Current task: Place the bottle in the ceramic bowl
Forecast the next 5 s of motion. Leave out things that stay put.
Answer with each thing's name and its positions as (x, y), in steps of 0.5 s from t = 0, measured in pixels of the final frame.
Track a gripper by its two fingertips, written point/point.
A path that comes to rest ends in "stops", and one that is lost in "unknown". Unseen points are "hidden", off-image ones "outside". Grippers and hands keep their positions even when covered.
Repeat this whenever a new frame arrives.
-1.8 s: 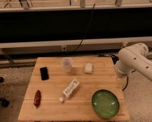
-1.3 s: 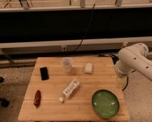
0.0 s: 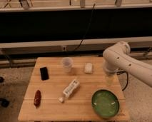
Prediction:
robot's right gripper: (107, 85)/(102, 69) (101, 86)/(95, 71) (97, 86)/(90, 71) (96, 86)/(87, 72) (93, 87)/(83, 74) (90, 87)/(78, 76) (87, 86)/(80, 80) (82, 85)/(81, 84) (82, 86)/(81, 85) (81, 87)/(80, 86) (81, 88)/(80, 87)

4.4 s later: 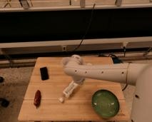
clear plastic bottle with white label: (70, 90) (70, 90) (70, 90) (70, 90) (70, 90) (70, 90) (70, 90) (68, 89) (64, 89) (63, 88) (63, 88)
robot's right gripper: (81, 87)/(80, 86) (81, 87)/(80, 87) (81, 89)/(80, 88) (80, 89)/(79, 89) (80, 91)/(77, 90) (82, 93)/(75, 90) (85, 94)/(72, 89) (85, 94)/(72, 89) (85, 95)/(71, 90) (83, 89)/(68, 85) (79, 82)/(64, 78)

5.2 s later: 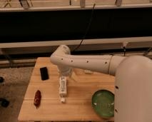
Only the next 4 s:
clear plastic bottle with white label: (63, 88) (63, 88) (63, 88) (65, 87) (69, 84) (80, 81) (92, 82) (100, 90) (104, 96)
robot's right gripper: (76, 83)/(60, 80) (70, 86)/(55, 85) (69, 87)/(54, 86) (66, 87)/(61, 87) (69, 83)/(68, 83) (81, 80)/(80, 79) (93, 80)/(92, 79) (104, 90)/(99, 87) (114, 101)/(100, 90)

